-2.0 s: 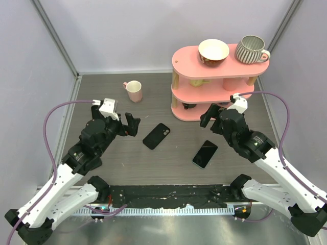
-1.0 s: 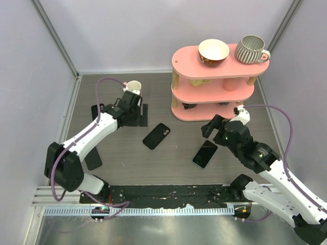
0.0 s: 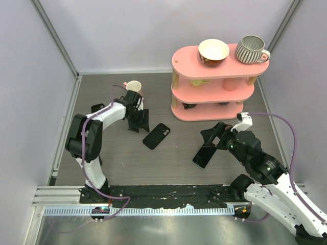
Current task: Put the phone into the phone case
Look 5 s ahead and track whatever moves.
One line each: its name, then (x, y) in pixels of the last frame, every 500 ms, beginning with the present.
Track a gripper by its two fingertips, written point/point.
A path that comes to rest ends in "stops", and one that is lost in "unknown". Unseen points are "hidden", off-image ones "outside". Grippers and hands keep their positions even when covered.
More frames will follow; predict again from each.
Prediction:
black phone case: (156, 136) (157, 137) (159, 142) (159, 142) (159, 142) (159, 142) (159, 142) (159, 142) (159, 142) (162, 143) (170, 148)
robot's left gripper: (140, 132)/(149, 131) (147, 140)/(151, 140) (151, 153)/(154, 152) (137, 123)/(153, 119) (127, 123)/(144, 120) (128, 124)/(145, 121) (128, 124)/(145, 121) (130, 125)/(145, 122) (145, 141)/(156, 140) (154, 144)/(158, 144) (162, 151)/(171, 150)
robot's right gripper: (202, 131)/(217, 134) (202, 132)/(219, 134) (205, 133)/(222, 140) (203, 136)/(219, 147) (200, 144)/(215, 154) (199, 146)/(214, 157) (200, 149)/(215, 160) (199, 148)/(211, 157) (200, 150)/(213, 156) (199, 154)/(214, 157) (195, 149)/(209, 152)

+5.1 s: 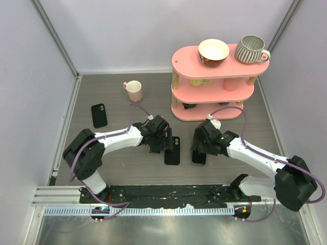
phone with glossy black screen: (200, 150) (185, 148) (173, 147) (173, 148) (175, 150) stops
robot's left gripper: (160, 152)/(173, 149) (138, 138)/(152, 130) (128, 134)/(143, 129) (127, 134)/(143, 130) (127, 134)/(143, 130) (127, 135)/(143, 131) (128, 135)/(143, 132) (148, 141)/(159, 138) (160, 149)/(168, 147) (161, 151)/(168, 149) (164, 152)/(171, 150)
robot's right gripper: (193, 148)/(207, 151) (174, 145)/(187, 147) (166, 144)/(180, 146) (166, 146)/(180, 147) (168, 148)/(183, 149) (170, 150)/(184, 152) (169, 151)/(185, 151) (175, 146)/(188, 146) (183, 149)/(191, 150) (183, 154)/(187, 154) (182, 153)/(185, 153)

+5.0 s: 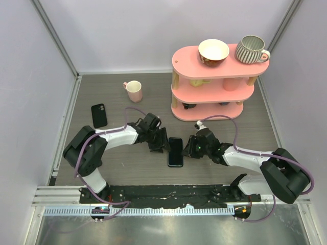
black phone case: (175, 152) (175, 152) (176, 152) (176, 152) (177, 152) (178, 153) (176, 151) (174, 141) (171, 140) stops
phone with glossy black screen: (175, 152) (175, 152) (176, 152) (176, 152) (177, 152) (178, 153) (176, 151) (174, 141) (171, 140) stops
robot's left gripper: (163, 152)/(171, 150) (166, 151)/(171, 150) (169, 152)/(172, 151) (170, 152)/(172, 151) (170, 152)/(172, 151) (172, 153)/(173, 152) (167, 151)/(172, 149) (159, 130)/(165, 128) (163, 135)/(165, 133) (165, 133)/(165, 133) (167, 135)/(167, 135)
robot's right gripper: (182, 153)/(185, 153) (180, 151)/(188, 152) (174, 150)/(185, 152) (174, 149)/(183, 152) (173, 149)/(181, 153) (179, 154)/(182, 155) (178, 153)/(179, 153) (177, 142)/(177, 142) (174, 141)/(174, 141) stops

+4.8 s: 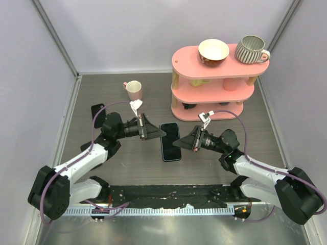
black phone case: (170, 142) (171, 143) (173, 139) (174, 137) (174, 143) (176, 150) (179, 154) (179, 154) (176, 150) (173, 147) (171, 146)
phone with glossy black screen: (170, 142) (171, 143) (173, 139) (174, 137) (174, 143) (176, 150) (179, 154) (179, 154) (176, 150) (173, 147) (171, 146)
robot's left gripper: (166, 134)/(166, 134) (166, 136)/(167, 135) (170, 146)/(172, 146) (171, 147)/(172, 147) (169, 146)/(171, 147) (161, 136)/(166, 140) (164, 141)/(167, 146) (160, 133)/(163, 136) (160, 136)/(161, 136) (160, 136)/(161, 136) (168, 145)/(168, 145)
robot's right gripper: (173, 143)/(173, 142) (172, 142)/(172, 142) (175, 137)/(175, 136) (176, 136)/(176, 135) (175, 140)/(175, 140) (176, 149)/(176, 148) (183, 156)/(183, 154) (179, 151)/(179, 150) (174, 150)/(174, 150) (175, 145)/(174, 145) (172, 141)/(171, 141)

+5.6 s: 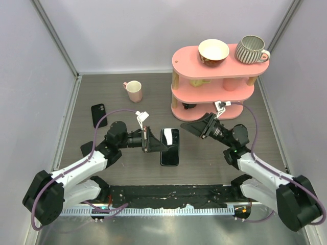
black phone case: (170, 147) (170, 149) (170, 149) (170, 149) (169, 150) (169, 153) (170, 154) (171, 155) (171, 155) (172, 153) (171, 146)
phone with glossy black screen: (170, 147) (170, 148) (170, 149) (170, 149) (169, 150) (169, 152) (170, 154) (171, 155) (171, 155) (172, 153) (171, 146)
robot's left gripper: (168, 148)/(168, 148) (168, 150)/(168, 150) (168, 150)/(168, 150) (168, 150)/(168, 150) (167, 151)/(168, 151) (167, 153)/(167, 153) (167, 156)/(167, 156) (168, 157)/(169, 157) (167, 159)/(168, 159) (168, 156)/(168, 157) (168, 149)/(168, 149)
robot's right gripper: (182, 125)/(181, 124) (178, 127)/(181, 125) (177, 131)/(180, 129) (176, 132)/(179, 131) (176, 133)/(177, 133) (175, 136)/(177, 136) (175, 135)/(175, 135) (174, 138)/(176, 137) (175, 138)/(176, 138) (173, 144)/(173, 144) (173, 137)/(174, 137)

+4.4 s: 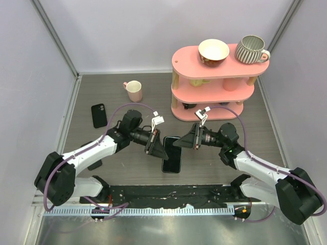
black phone case: (172, 155) (171, 148) (174, 150) (176, 158) stops
phone with glossy black screen: (172, 155) (171, 148) (172, 148) (173, 154) (171, 158) (170, 165) (171, 166) (169, 157) (155, 132) (152, 127) (150, 123)
robot's left gripper: (168, 156)/(168, 157) (168, 153)/(168, 153) (165, 148)/(167, 147) (156, 143)/(163, 141) (155, 137)/(161, 139) (163, 149)/(165, 150) (165, 153)/(165, 153) (160, 146)/(160, 146) (143, 129)/(143, 129) (136, 122)/(136, 122) (136, 124)/(136, 124)
robot's right gripper: (173, 144)/(173, 144) (173, 141)/(174, 141) (173, 137)/(174, 137) (173, 145)/(174, 145) (170, 145)/(170, 145) (168, 153)/(168, 153) (168, 154)/(168, 154) (178, 130)/(176, 133) (198, 121)/(195, 129) (172, 132)/(174, 140) (166, 132)/(167, 138)

